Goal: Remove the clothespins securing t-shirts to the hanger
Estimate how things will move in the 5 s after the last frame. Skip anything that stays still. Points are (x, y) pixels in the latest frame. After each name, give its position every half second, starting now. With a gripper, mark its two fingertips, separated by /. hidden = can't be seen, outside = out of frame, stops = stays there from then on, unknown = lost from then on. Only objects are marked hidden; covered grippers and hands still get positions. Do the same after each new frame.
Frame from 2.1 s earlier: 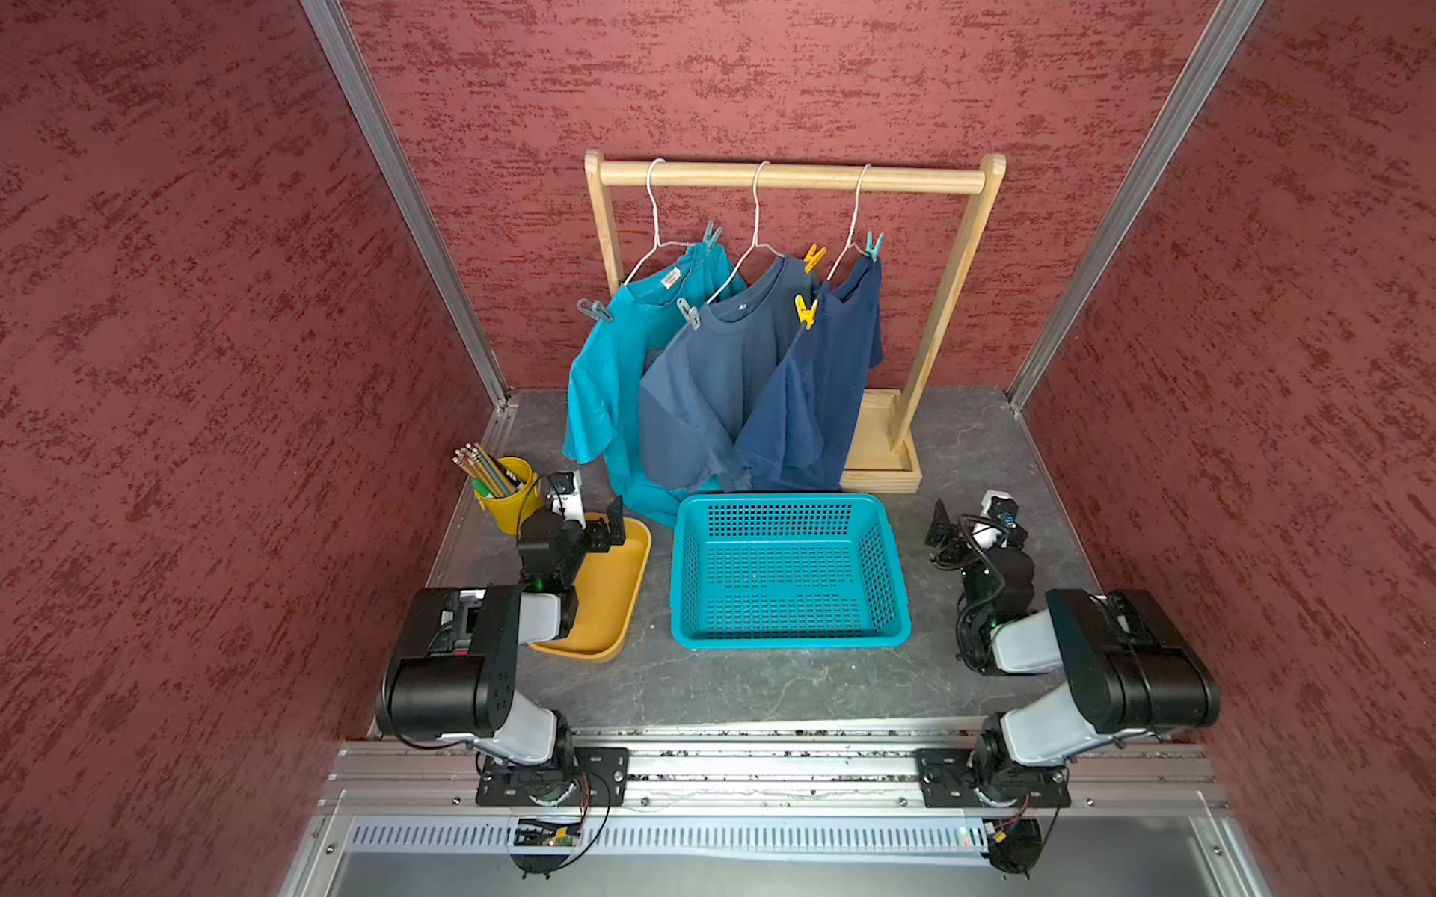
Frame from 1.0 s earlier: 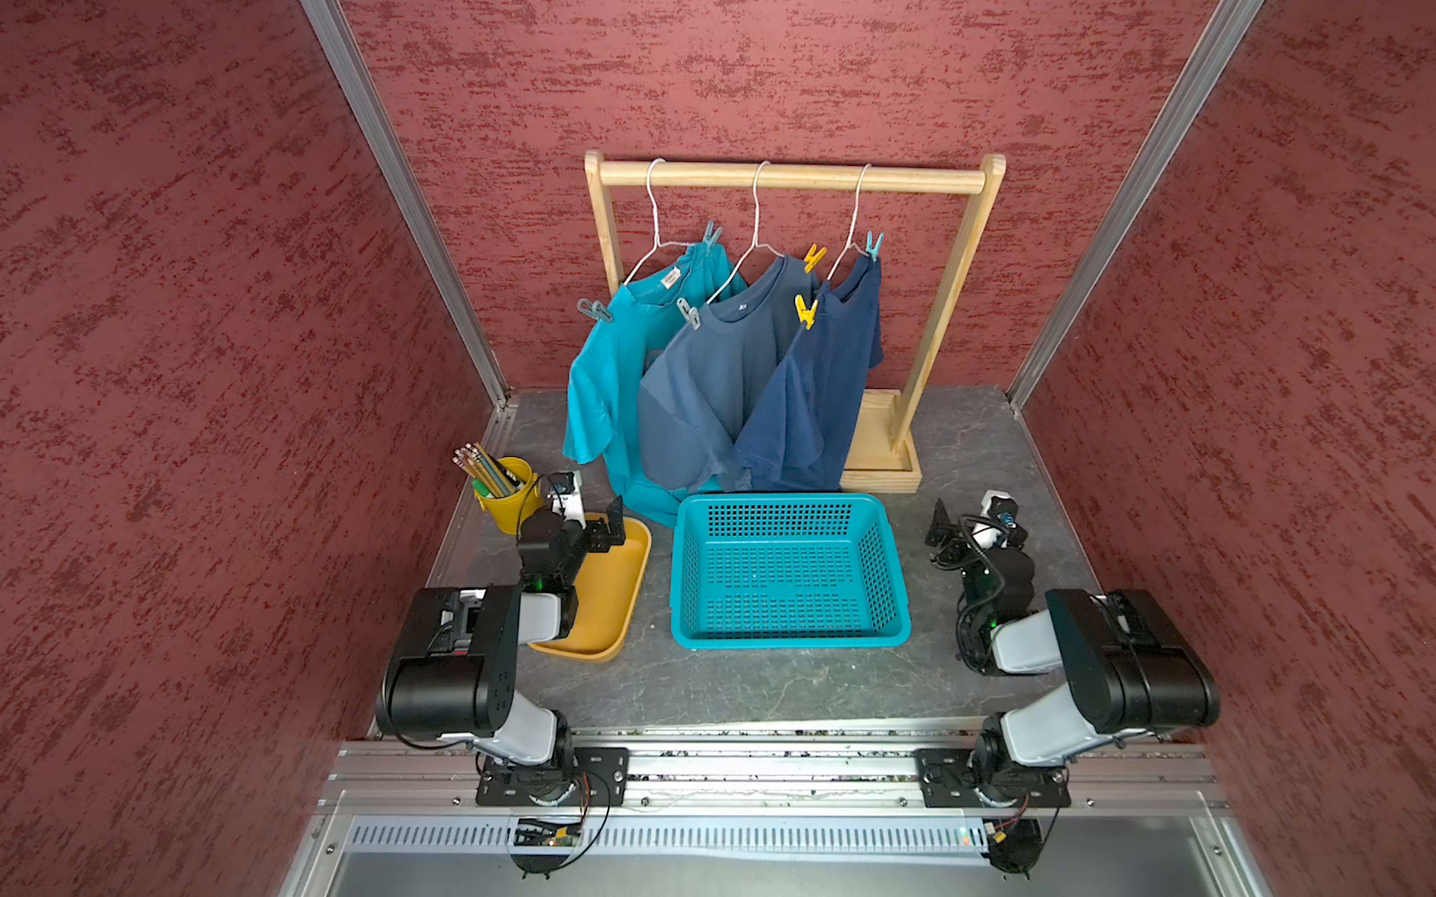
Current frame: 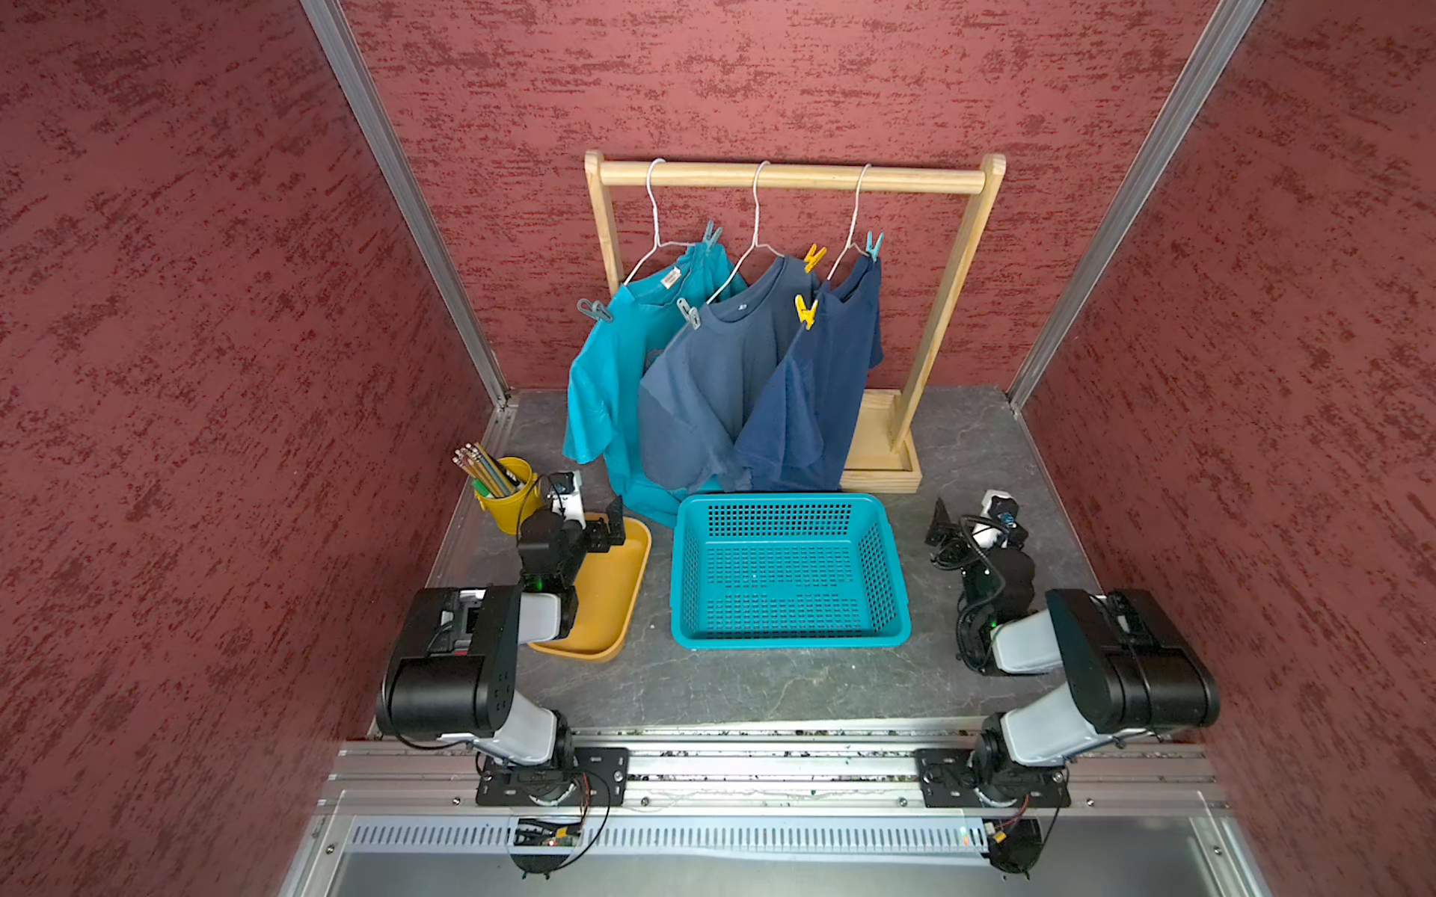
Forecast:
navy t-shirt: (817, 392) (817, 392) (817, 392) (817, 392) (817, 392) (819, 390) (823, 386) (827, 382) (827, 371) (827, 349) (813, 350)
white wire hanger: (846, 253) (846, 253) (846, 253) (846, 253) (846, 253) (848, 253) (851, 252) (854, 251) (859, 237) (874, 210) (855, 208)
yellow clothespin: (805, 312) (805, 312) (805, 312) (805, 312) (805, 312) (803, 307) (799, 300) (795, 293) (798, 272) (800, 240) (766, 244)
teal clothespin: (873, 247) (873, 247) (873, 247) (873, 247) (873, 247) (880, 250) (892, 256) (904, 261) (912, 253) (933, 234) (928, 234)
robot's left gripper: (568, 498)/(619, 498) (536, 487)/(591, 474) (527, 502)/(584, 487) (711, 498)/(761, 531) (744, 407)/(785, 428) (769, 354)/(796, 366) (803, 338)/(808, 340) (796, 322)/(796, 322) (796, 302)/(796, 302) (801, 268)/(801, 268) (762, 273)/(762, 273)
robot's right gripper: (943, 500)/(999, 509) (986, 484)/(1042, 505) (968, 444)/(1014, 461) (855, 451)/(901, 454) (852, 442)/(903, 444) (856, 435)/(909, 438) (865, 425)/(920, 428) (875, 420)/(928, 423) (887, 415)/(940, 419) (889, 414)/(942, 418) (910, 399)/(966, 401)

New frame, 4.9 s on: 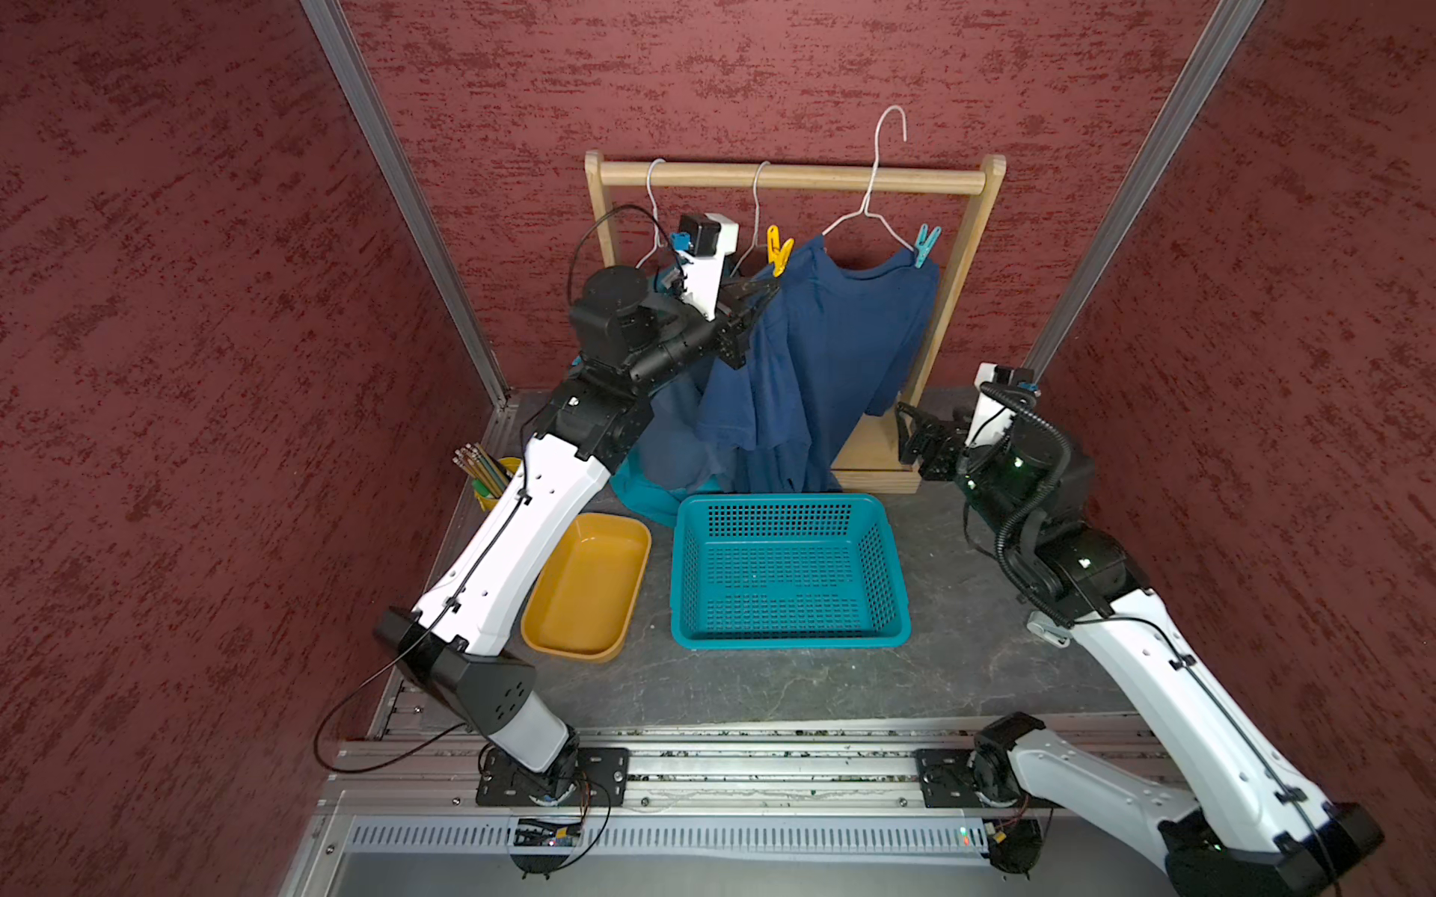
navy t-shirt: (817, 354) (801, 335) (798, 346) (797, 417) (771, 447) (781, 488) (790, 503) (803, 509) (799, 534) (785, 543) (785, 545)
white wire hanger: (859, 218) (835, 168) (820, 156) (789, 204) (808, 288) (838, 372) (847, 400) (848, 413) (828, 453) (799, 460) (794, 466)
yellow clothespin: (779, 251) (714, 216) (678, 204) (663, 236) (683, 301) (714, 365) (730, 393) (731, 410) (716, 469) (687, 491) (682, 503)
teal clothespin: (924, 244) (942, 193) (947, 180) (910, 226) (922, 327) (937, 422) (943, 452) (956, 455) (929, 480) (895, 469) (893, 474)
robot's left gripper: (774, 280)/(775, 280) (716, 259)/(716, 259) (684, 201)/(684, 201) (668, 252)/(668, 252) (686, 330)/(686, 330) (712, 401)/(712, 401) (725, 420)/(725, 421) (677, 435)/(687, 473) (670, 464)/(679, 501) (668, 487)/(678, 523) (685, 492)/(694, 520)
robot's right gripper: (901, 406)/(955, 409) (941, 383)/(1000, 383) (940, 413)/(997, 412) (938, 430)/(990, 424) (957, 323)/(1003, 310) (844, 352)/(877, 330) (834, 356)/(836, 355) (828, 374)/(829, 372) (804, 425)/(805, 423) (771, 432)/(772, 429) (764, 442)/(765, 440)

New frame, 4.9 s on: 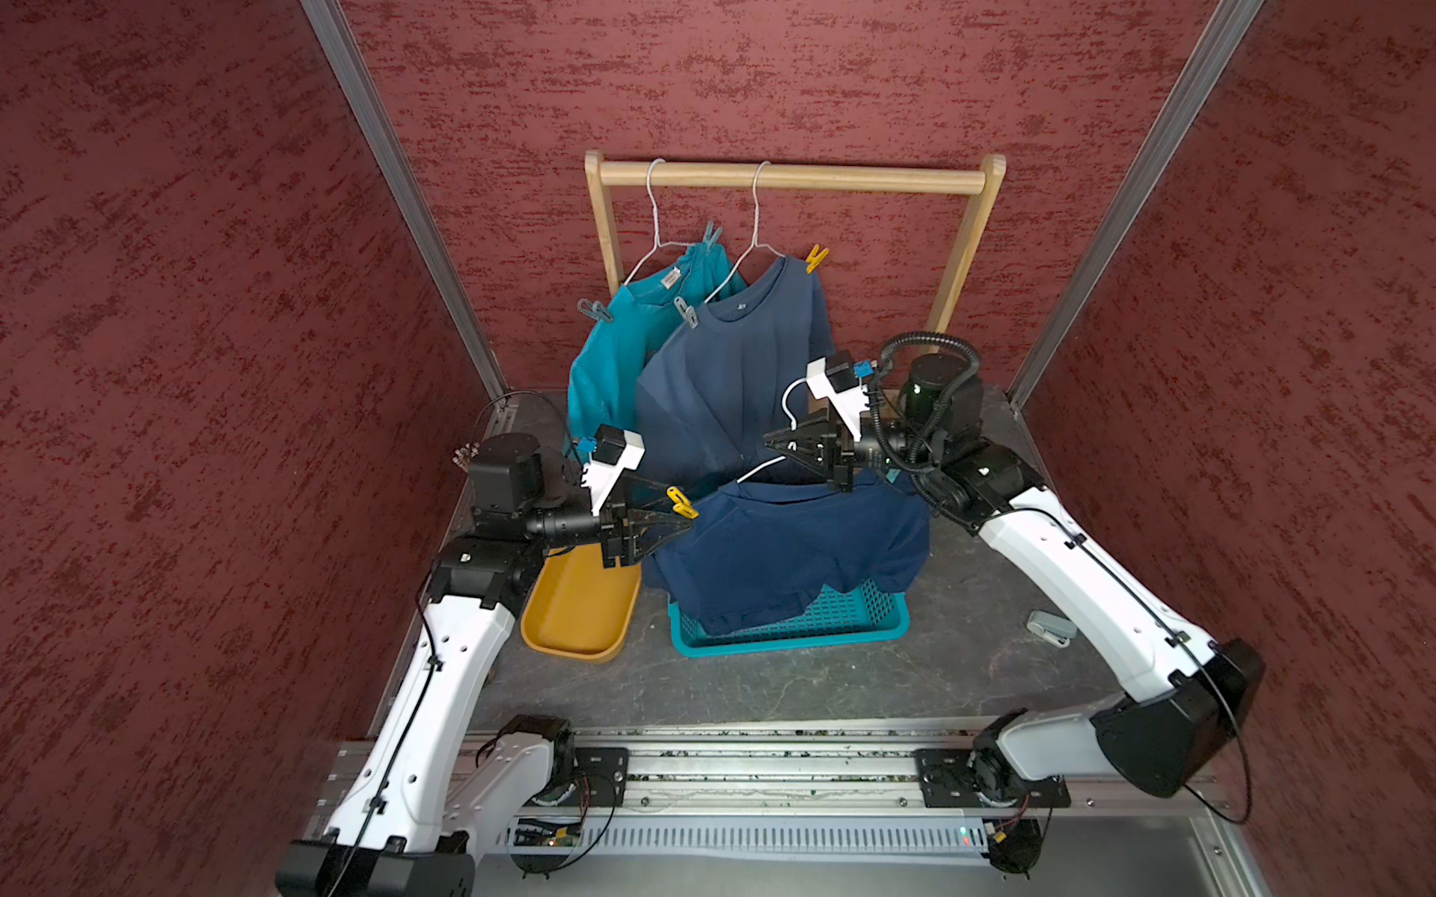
navy t-shirt: (785, 545) (785, 545) (785, 545) (786, 543) (787, 542) (788, 540) (788, 544) (788, 547) (779, 543) (751, 528) (747, 534)
white wire hanger: (794, 466) (792, 466) (790, 466) (794, 465) (797, 463) (801, 462) (800, 469) (799, 475) (788, 460) (733, 435) (719, 448)
yellow clothespin: (682, 502) (682, 505) (680, 507) (658, 536) (636, 565) (615, 594) stops
teal clothespin: (893, 473) (893, 475) (889, 475) (893, 483) (897, 490) (902, 498) (898, 507) (895, 514) hidden hidden hidden
robot's left gripper: (681, 492)/(690, 522) (687, 494)/(691, 506) (682, 496)/(685, 503) (632, 495)/(638, 499) (589, 574)/(599, 566) (568, 548)/(599, 533) (673, 495)/(699, 515) (755, 463)/(776, 491) (766, 468)/(767, 469) (699, 450)/(700, 451) (685, 461)/(685, 462)
robot's right gripper: (765, 441)/(765, 439) (765, 441)/(765, 439) (765, 435)/(766, 432) (779, 438)/(781, 436) (781, 429)/(782, 428) (780, 431)/(781, 429) (780, 434)/(781, 433) (774, 448)/(775, 447) (772, 441)/(774, 439) (777, 421)/(798, 385) (829, 438)/(840, 403)

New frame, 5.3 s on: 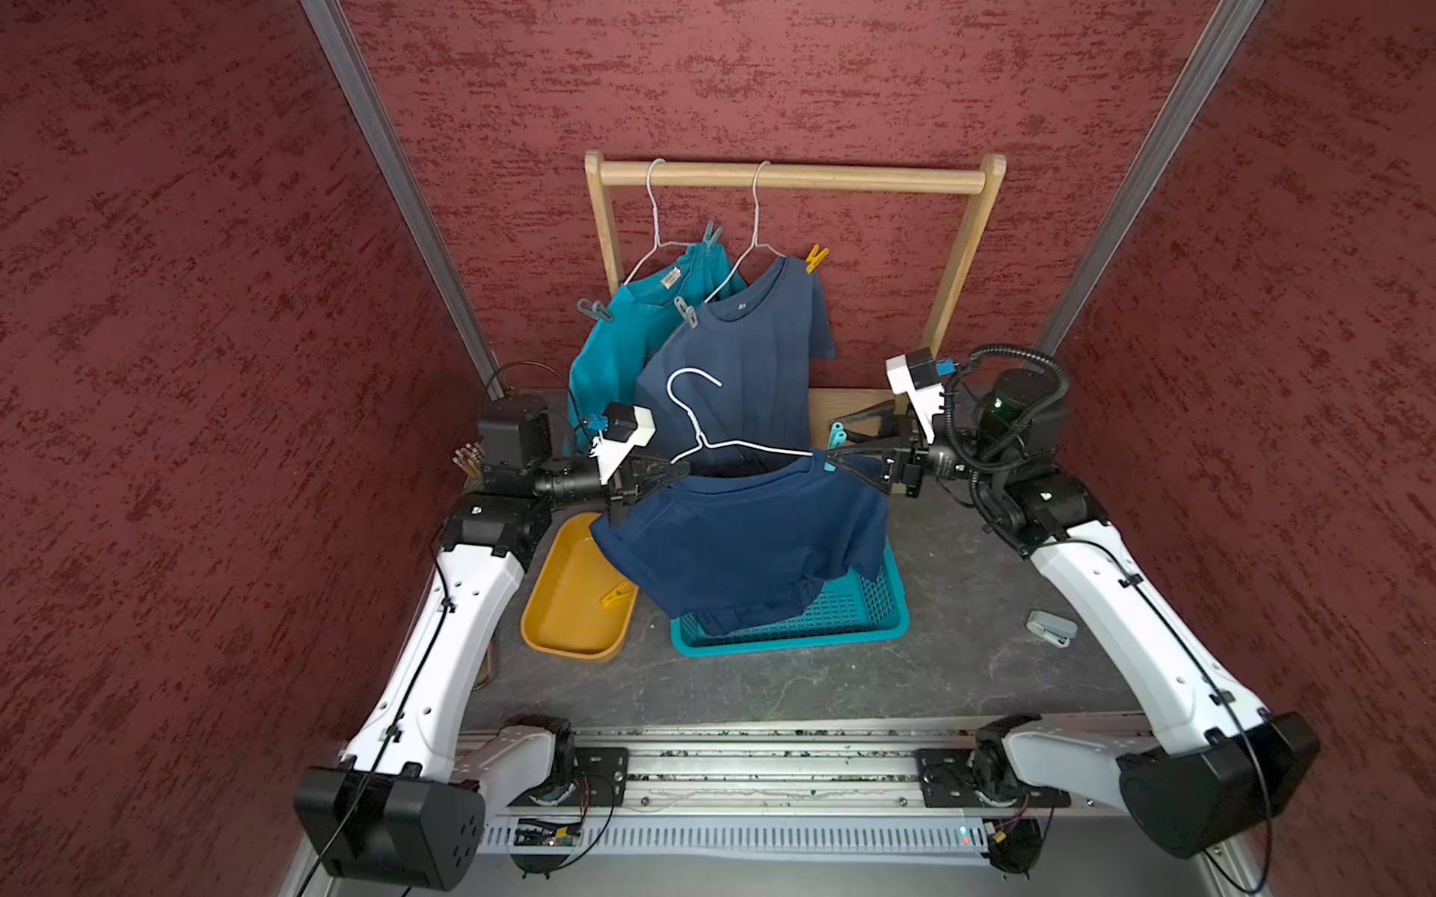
navy t-shirt: (745, 538) (745, 540) (747, 543) (756, 554) (767, 568) (779, 582) stops
white wire hanger: (711, 455) (716, 460) (718, 462) (740, 478) (761, 504) (779, 527) stops
teal clothespin: (835, 446) (835, 451) (844, 449) (857, 433) (849, 468) (832, 502) (805, 512) (791, 516) (778, 508) (707, 501) (631, 531)
robot's left gripper: (687, 467)/(687, 467) (692, 471)/(693, 471) (692, 473)/(693, 473) (714, 493)/(714, 494) (751, 517)/(762, 537) (739, 501)/(761, 526) (773, 512)/(795, 529) (789, 518)/(794, 521) (780, 509)/(783, 511) (704, 514)/(708, 515) (604, 539)/(607, 538)
robot's right gripper: (828, 453)/(830, 425) (826, 446)/(826, 439) (837, 441)/(838, 433) (849, 424)/(853, 417) (854, 461)/(859, 458) (826, 488)/(830, 490) (789, 505)/(793, 509) (786, 505)/(790, 508) (776, 494)/(789, 504) (778, 507)/(792, 515) (751, 494)/(768, 501)

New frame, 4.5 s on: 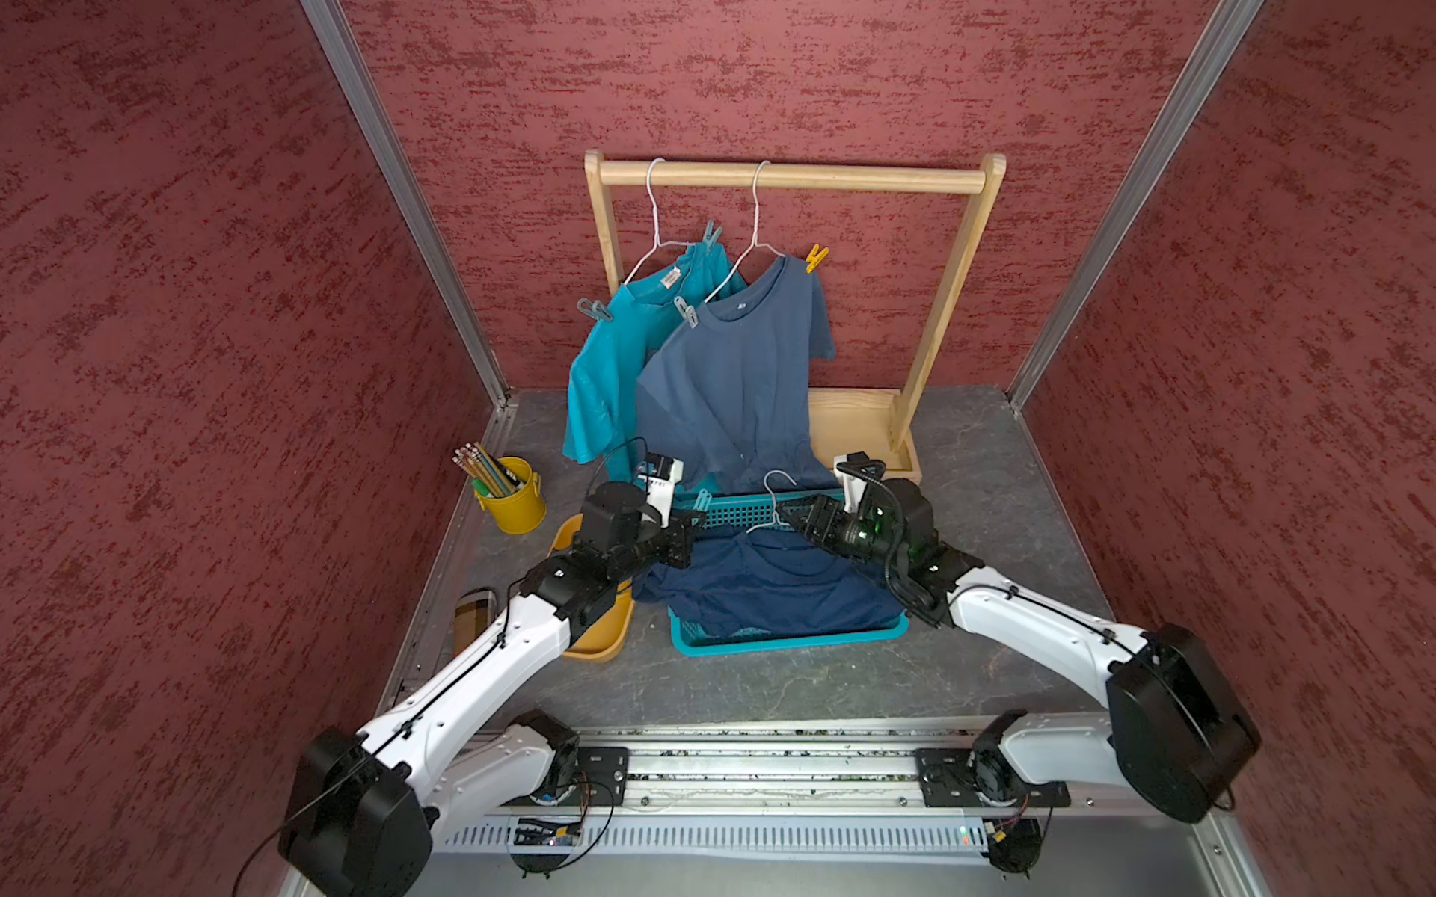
navy t-shirt: (774, 581) (776, 581) (776, 581) (776, 581) (778, 581) (781, 581) (779, 581) (781, 578) (789, 540) stops
white wire hanger: (779, 527) (779, 527) (779, 527) (780, 527) (785, 528) (792, 529) (792, 527) (794, 522) (820, 461) (818, 458) (804, 480)
teal clothespin: (702, 500) (626, 534) (591, 561) (597, 572) hidden hidden hidden hidden (597, 572) stops
robot's left gripper: (697, 515)/(701, 516) (600, 543)/(603, 541) (581, 567)/(596, 553) (627, 527)/(652, 524) (667, 517)/(695, 523) (665, 510)/(694, 516) (674, 512)/(702, 519) (677, 505)/(705, 515) (653, 464)/(690, 486) (725, 456)/(746, 501) (733, 487)/(743, 514)
robot's right gripper: (777, 506)/(791, 514) (750, 493)/(767, 500) (746, 487)/(765, 492) (757, 482)/(779, 483) (744, 509)/(768, 508) (757, 491)/(784, 490) (763, 516)/(788, 516) (773, 496)/(777, 496) (817, 402)/(820, 401) (799, 411)/(801, 409) (773, 451)/(774, 448)

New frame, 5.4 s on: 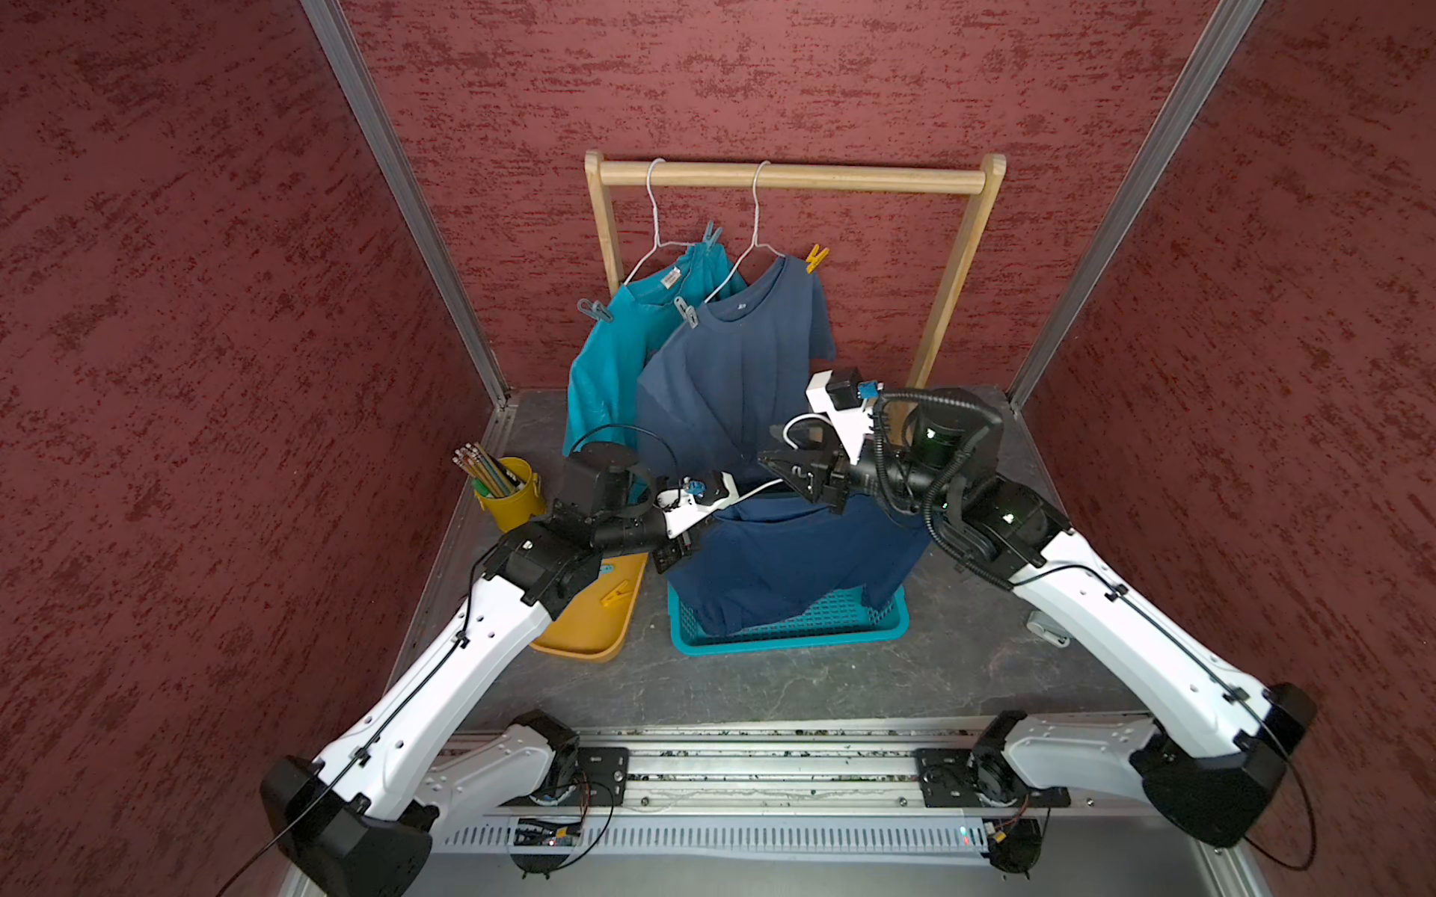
navy t-shirt: (788, 549) (776, 545) (776, 549) (776, 549) (791, 548) (805, 545) stops
white wire hanger: (792, 487) (770, 471) (772, 478) (772, 478) (792, 480) (820, 476) (844, 469) (854, 469) stops
robot's left gripper: (726, 517)/(726, 517) (708, 521)/(708, 521) (708, 529)/(708, 529) (713, 526)/(713, 526) (733, 533)/(733, 533) (724, 498)/(733, 528) (706, 502)/(713, 515) (694, 478)/(717, 514) (689, 456)/(705, 482) (701, 469)/(701, 469) (691, 471)/(691, 471)
robot's right gripper: (759, 456)/(772, 430) (882, 467)/(926, 429) (864, 486)/(885, 462) (853, 489)/(860, 479) (814, 480)/(820, 469) (823, 479)/(824, 478) (864, 465)/(866, 464) (877, 468)/(879, 466) stops

